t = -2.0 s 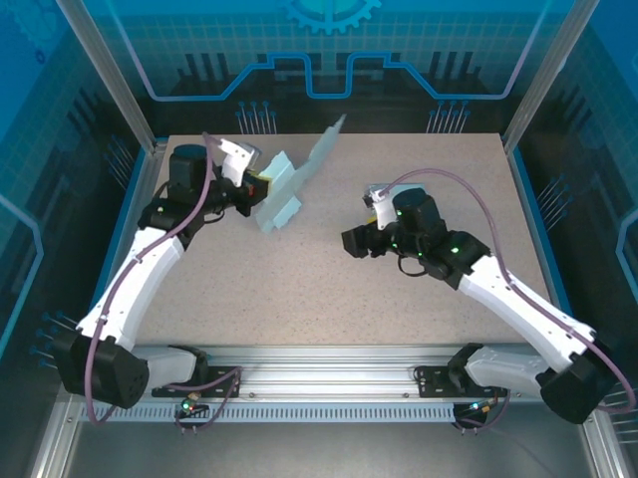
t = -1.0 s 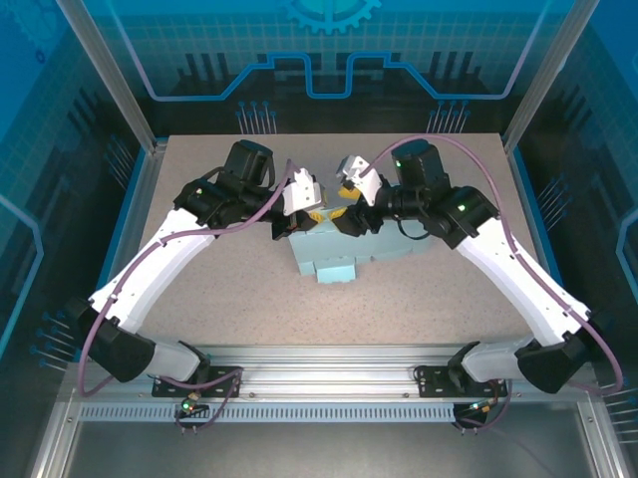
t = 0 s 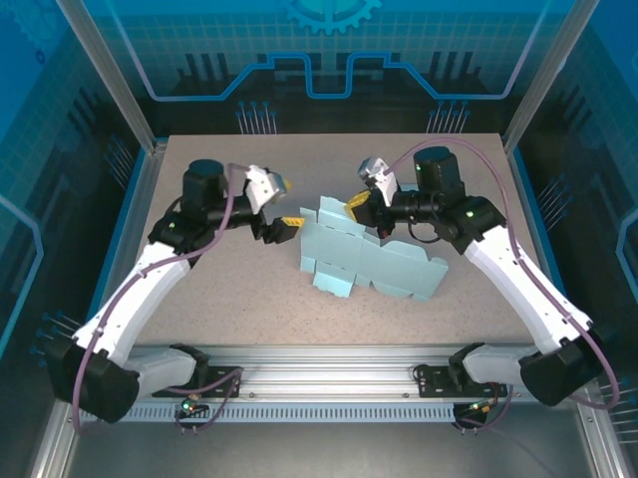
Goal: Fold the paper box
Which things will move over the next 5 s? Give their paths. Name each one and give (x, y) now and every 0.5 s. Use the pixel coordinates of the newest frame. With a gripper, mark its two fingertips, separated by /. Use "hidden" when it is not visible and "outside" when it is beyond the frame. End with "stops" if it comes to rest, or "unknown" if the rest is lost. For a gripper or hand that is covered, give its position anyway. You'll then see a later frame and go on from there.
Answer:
light blue paper box blank: (365, 254) (362, 247) (361, 245) (349, 236) (320, 216) (289, 247) (297, 240) (320, 246) (340, 251) stops
robot's left gripper: (292, 189)/(305, 220) (296, 207)/(304, 234) (303, 215)/(306, 234) (304, 226)/(305, 227) (290, 212)/(290, 213) (269, 225)/(269, 225) (279, 201)/(279, 202) (311, 209)/(311, 210) (334, 213)/(334, 214) (341, 209)/(341, 209) (339, 212)/(339, 213)
robot's right gripper: (347, 208)/(348, 208) (358, 204)/(358, 204) (360, 202)/(361, 202) (360, 199)/(361, 198) (367, 213)/(395, 190) (384, 209)/(414, 190) (400, 199)/(430, 194) (412, 203)/(439, 213) (407, 212)/(435, 226) (369, 200)/(397, 212) (350, 202)/(379, 212)

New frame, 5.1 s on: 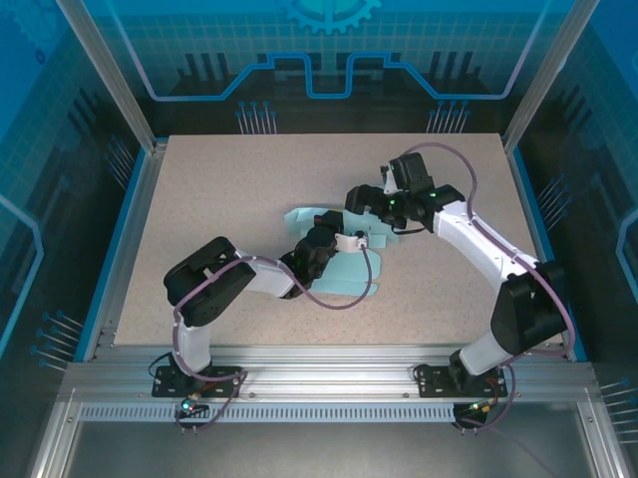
robot's right gripper: (350, 205)/(378, 215) (347, 212)/(374, 224) (345, 220)/(371, 233) (338, 217)/(363, 229) (340, 219)/(359, 227) (371, 223)/(392, 230) (384, 261)/(397, 267) (376, 253)/(388, 259) (372, 250)/(383, 255) (371, 243)/(379, 246) (368, 241)/(374, 243)

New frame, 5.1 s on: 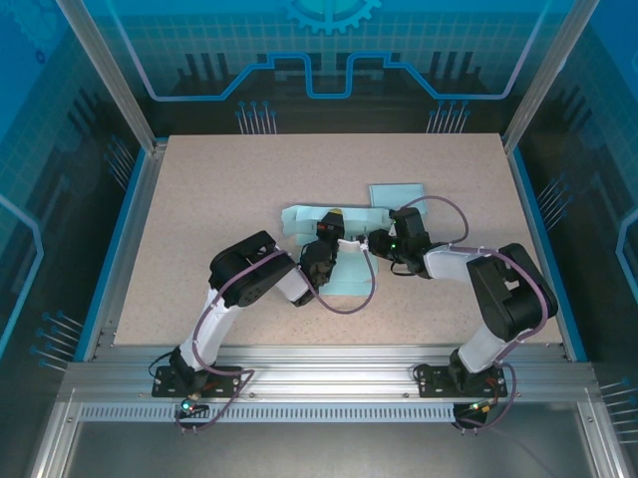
light blue paper box blank: (339, 246) (339, 245) (344, 246) (350, 247) (352, 248) (352, 248) (352, 249) (352, 247) (353, 244) stops
robot's left gripper: (337, 212)/(337, 212) (337, 211)/(337, 211) (350, 209)/(350, 209) (351, 215)/(351, 216) (351, 215)/(351, 216) (352, 215)/(352, 215) (351, 215)/(351, 219) (341, 210)/(339, 228) (311, 198)/(315, 223) (314, 200)/(318, 220) (330, 200)/(332, 212)
robot's right gripper: (368, 240)/(374, 243) (369, 238)/(374, 240) (386, 238)/(389, 238) (417, 236)/(427, 238) (403, 229)/(419, 231) (397, 231)/(413, 231) (402, 229)/(402, 229) (402, 223)/(402, 222) stops

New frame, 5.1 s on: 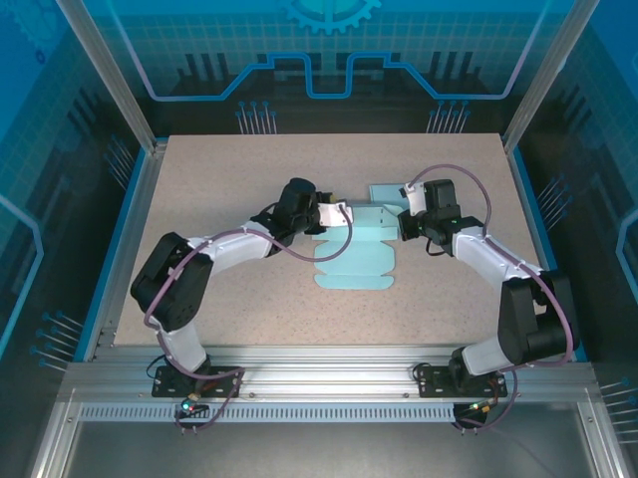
robot's right gripper: (402, 218)/(403, 218) (401, 219)/(401, 219) (398, 224)/(399, 224) (389, 222)/(394, 222) (382, 218)/(388, 218) (388, 226)/(396, 226) (426, 216)/(435, 218) (422, 212)/(426, 215) (397, 213)/(402, 215) (390, 219)/(397, 221) (382, 222)/(392, 223)

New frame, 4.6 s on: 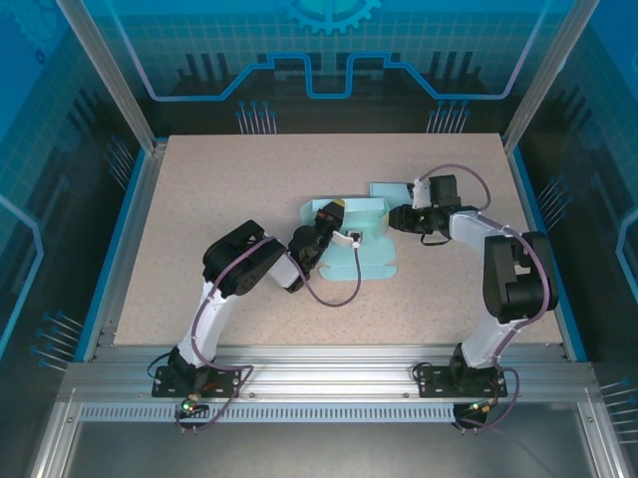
light blue paper box blank: (353, 235) (353, 235) (354, 234) (355, 234) (355, 236) (354, 241) (351, 249) (348, 257) (348, 256) stops
robot's left gripper: (341, 203)/(340, 203) (341, 202)/(340, 203) (341, 203)/(341, 203) (342, 203)/(341, 203) (346, 194)/(344, 208) (301, 181)/(324, 199) (218, 192)/(262, 193) (226, 238)/(261, 232) (260, 241)/(292, 237) (284, 222)/(315, 218) (284, 229)/(315, 224)
robot's right gripper: (389, 220)/(396, 221) (380, 221)/(390, 222) (376, 218)/(387, 219) (380, 218)/(386, 218) (382, 218)/(383, 218) (384, 215)/(385, 215) (387, 229)/(388, 229) (374, 233)/(375, 232) stops

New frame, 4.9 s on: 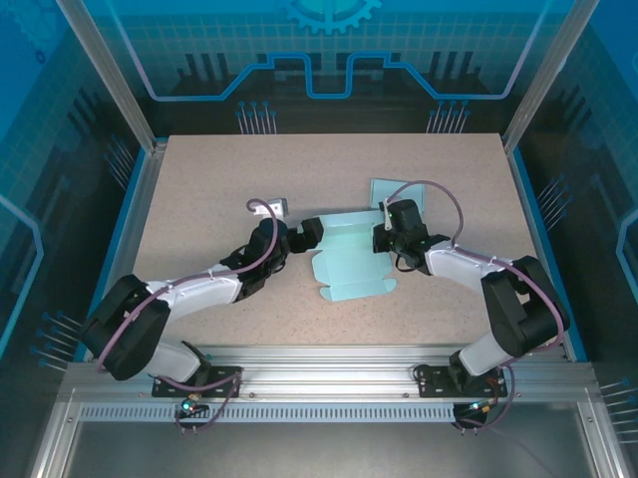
robot's left gripper: (284, 226)/(315, 221) (288, 232)/(318, 227) (300, 230)/(331, 227) (277, 245)/(307, 239) (289, 268)/(314, 261) (306, 256)/(331, 252) (307, 244)/(331, 242) (297, 251)/(326, 246) (303, 246)/(331, 241) (304, 247)/(332, 242) (314, 245)/(336, 240)

